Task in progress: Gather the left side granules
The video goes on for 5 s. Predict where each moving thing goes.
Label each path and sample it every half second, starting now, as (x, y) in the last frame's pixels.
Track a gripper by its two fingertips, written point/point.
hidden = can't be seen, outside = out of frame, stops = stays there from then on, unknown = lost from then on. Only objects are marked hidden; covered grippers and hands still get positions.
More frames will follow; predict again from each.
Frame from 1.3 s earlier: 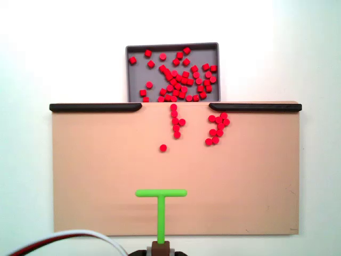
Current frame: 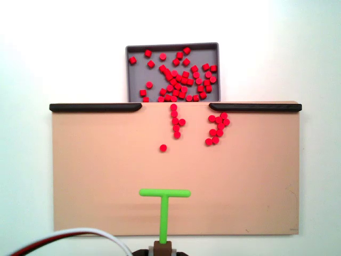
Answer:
green T-shaped pusher with brown handle: (164, 226) (155, 227) (146, 227) (138, 224) (130, 208) (122, 185) (114, 161) (121, 154) (130, 152) (140, 150) (149, 147)
red cylindrical granule: (163, 148) (163, 148) (163, 148) (163, 148) (163, 148) (163, 148) (163, 148) (166, 147) (169, 147) (172, 147) (179, 146)
black robot gripper: (150, 250)/(176, 252) (139, 248)/(164, 253) (128, 247)/(152, 255) (117, 241)/(138, 252) (107, 214)/(118, 232) (102, 184)/(108, 203) (97, 153)/(98, 173) (104, 145)/(105, 166) (114, 143)/(115, 163) (125, 141)/(126, 161) (134, 139)/(136, 159)

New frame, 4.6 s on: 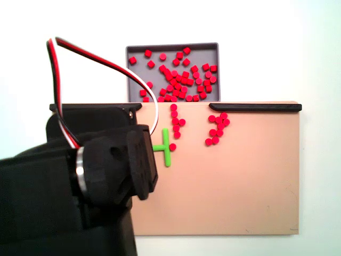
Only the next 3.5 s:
green T-shaped pusher with brown handle: (142, 149) (151, 147) (153, 146) (151, 163) (150, 179) (148, 188) (152, 187) (152, 187)
red cylindrical granule: (173, 147) (181, 146) stops
black robot gripper: (127, 140)/(128, 161) (136, 138)/(139, 158) (139, 138)/(141, 158) (136, 166)/(148, 180) (134, 195)/(155, 202) (133, 211)/(161, 213) (137, 210)/(164, 212) (137, 210)/(165, 212)

